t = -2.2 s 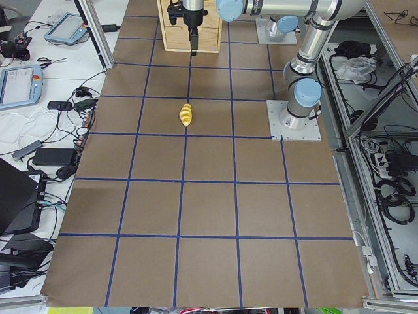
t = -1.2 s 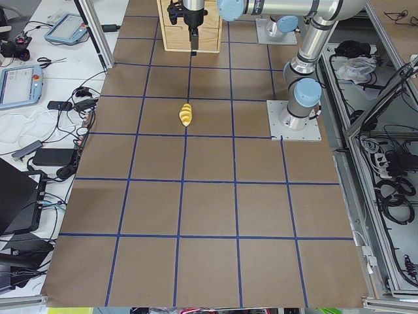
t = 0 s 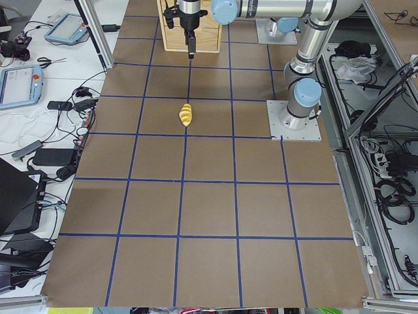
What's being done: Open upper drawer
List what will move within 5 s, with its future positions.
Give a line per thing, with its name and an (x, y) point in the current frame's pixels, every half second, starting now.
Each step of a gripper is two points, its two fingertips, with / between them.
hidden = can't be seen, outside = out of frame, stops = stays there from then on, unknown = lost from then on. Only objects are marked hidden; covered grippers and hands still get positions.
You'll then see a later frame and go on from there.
robot's left gripper: (192, 60)/(189, 47) (187, 50)/(183, 36) (186, 35)/(180, 20) (188, 28)/(181, 13) (190, 27)/(183, 12) (193, 27)/(186, 13) (194, 29)/(187, 15) (194, 30)/(188, 16) (192, 32)/(186, 19) (190, 33)/(185, 20) (189, 34)/(183, 20)

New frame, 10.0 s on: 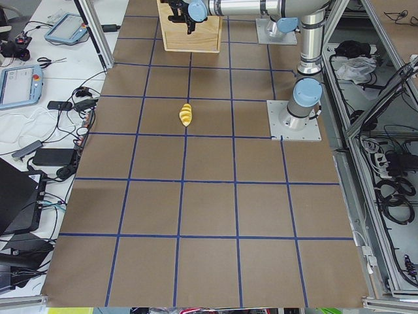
robot's left gripper: (189, 36)/(182, 23) (188, 37)/(181, 24) (187, 39)/(180, 26) (185, 41)/(179, 28) (182, 44)/(176, 31) (183, 42)/(177, 29) (187, 38)/(180, 25) (189, 40)/(182, 27) (188, 41)/(181, 28) (187, 42)/(180, 29) (185, 44)/(179, 31)

